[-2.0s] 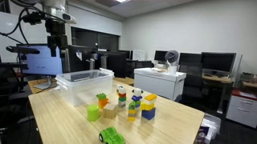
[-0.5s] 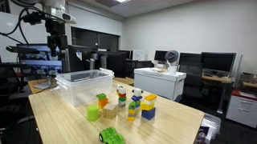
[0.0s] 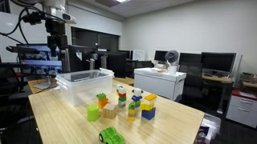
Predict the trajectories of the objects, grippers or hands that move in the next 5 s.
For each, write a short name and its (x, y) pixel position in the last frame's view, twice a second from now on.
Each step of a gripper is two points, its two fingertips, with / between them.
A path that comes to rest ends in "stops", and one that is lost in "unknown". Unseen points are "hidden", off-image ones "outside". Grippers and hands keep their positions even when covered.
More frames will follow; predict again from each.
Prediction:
gripper: (63, 58)/(55, 57) (63, 58)/(55, 57) (65, 58)/(57, 57) (76, 61)/(69, 61) (86, 72)/(80, 71) (90, 86)/(86, 84) (94, 90)/(90, 88) (100, 93)/(97, 91) (104, 100)/(101, 96) (103, 105)/(101, 102) (103, 105)/(102, 104)

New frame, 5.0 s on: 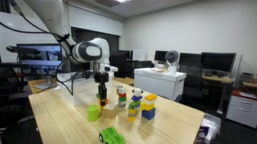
orange and green brick stack: (102, 102) (97, 71) (84, 58) (81, 87) (87, 91) (90, 92) stops
gripper: (103, 105)/(102, 104) (99, 73)/(98, 73) (87, 61)/(85, 61) (82, 65)/(77, 65) (88, 62)/(81, 63) (103, 64)/(96, 65) (97, 85)/(92, 84) (86, 102)/(81, 101) (87, 108)/(84, 106) (95, 111)/(92, 108) (93, 116)/(92, 113)

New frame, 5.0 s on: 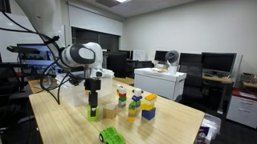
lime green cylinder: (93, 113) (94, 113) (96, 110) (98, 79) (82, 64) (79, 80) (80, 90) stops
gripper: (93, 116)/(92, 113) (94, 118)/(93, 115) (95, 118)/(94, 115) (100, 82)/(99, 82) (84, 62)/(81, 63) (79, 64)/(71, 64) (87, 63)/(78, 64) (99, 75)/(90, 76) (105, 95)/(91, 95) (118, 103)/(102, 105) (118, 108)/(103, 109)

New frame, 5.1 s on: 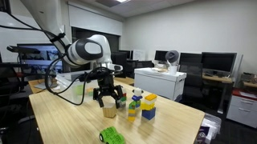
plain wooden cube: (109, 110) (108, 110) (108, 109) (107, 109) (99, 95) (90, 67) (81, 65) (78, 80) (76, 94) stops
gripper: (118, 108)/(103, 109) (117, 106)/(103, 106) (116, 109)/(103, 108) (113, 114)/(106, 112) (102, 105)/(95, 104) (95, 64)/(89, 64) (85, 69)/(79, 70) (85, 72)/(75, 72) (87, 69)/(77, 68) (97, 67)/(91, 65) (109, 74)/(106, 72)

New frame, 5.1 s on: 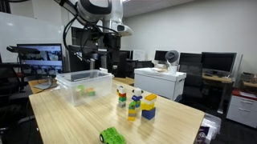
gripper: (114, 75)/(111, 73) (134, 80)/(127, 79) (143, 77)/(132, 78) (145, 79)/(134, 79) (158, 85)/(143, 85) (158, 95)/(144, 94) (156, 106)/(141, 103) (156, 111)/(141, 108) (157, 111)/(143, 107) (153, 110)/(146, 108) (154, 109)/(146, 108)

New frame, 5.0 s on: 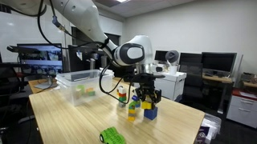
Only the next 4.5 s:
orange and green brick stack: (90, 92) (90, 92) (90, 92) (90, 92) (92, 91) (97, 91) stops
yellow, white and orange brick stack: (148, 102) (147, 81) (133, 62) (110, 62) (92, 72) (85, 96) stops
gripper: (154, 109)/(146, 108) (157, 86)/(149, 85) (137, 65)/(131, 65) (112, 66)/(105, 66) (92, 71)/(84, 68) (93, 71)/(79, 66) (123, 71)/(109, 69) (143, 82)/(128, 80) (146, 90)/(132, 89) (145, 96)/(131, 94)

